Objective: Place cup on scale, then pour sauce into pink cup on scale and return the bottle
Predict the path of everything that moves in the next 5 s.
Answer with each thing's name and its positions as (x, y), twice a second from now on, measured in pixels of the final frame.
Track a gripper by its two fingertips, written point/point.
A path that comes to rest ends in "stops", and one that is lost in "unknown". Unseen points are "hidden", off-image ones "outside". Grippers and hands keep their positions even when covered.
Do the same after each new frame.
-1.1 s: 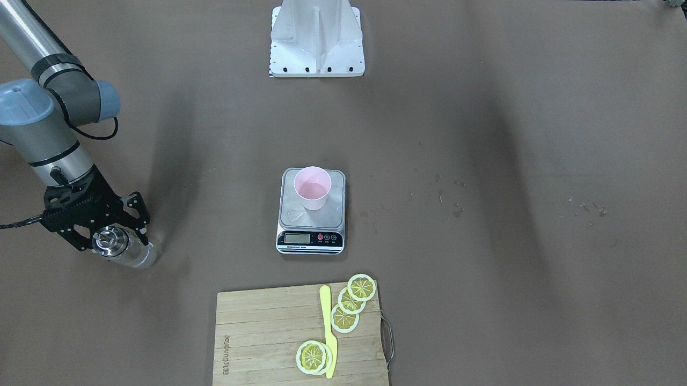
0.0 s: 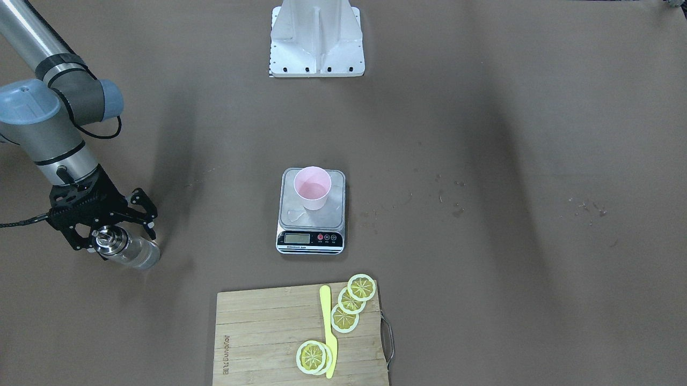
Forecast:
robot's right gripper: (150, 241)/(112, 257) (149, 236)/(104, 254) (133, 222)/(89, 241) (120, 205)/(75, 223) (88, 180)/(43, 196) outside outside outside outside outside outside

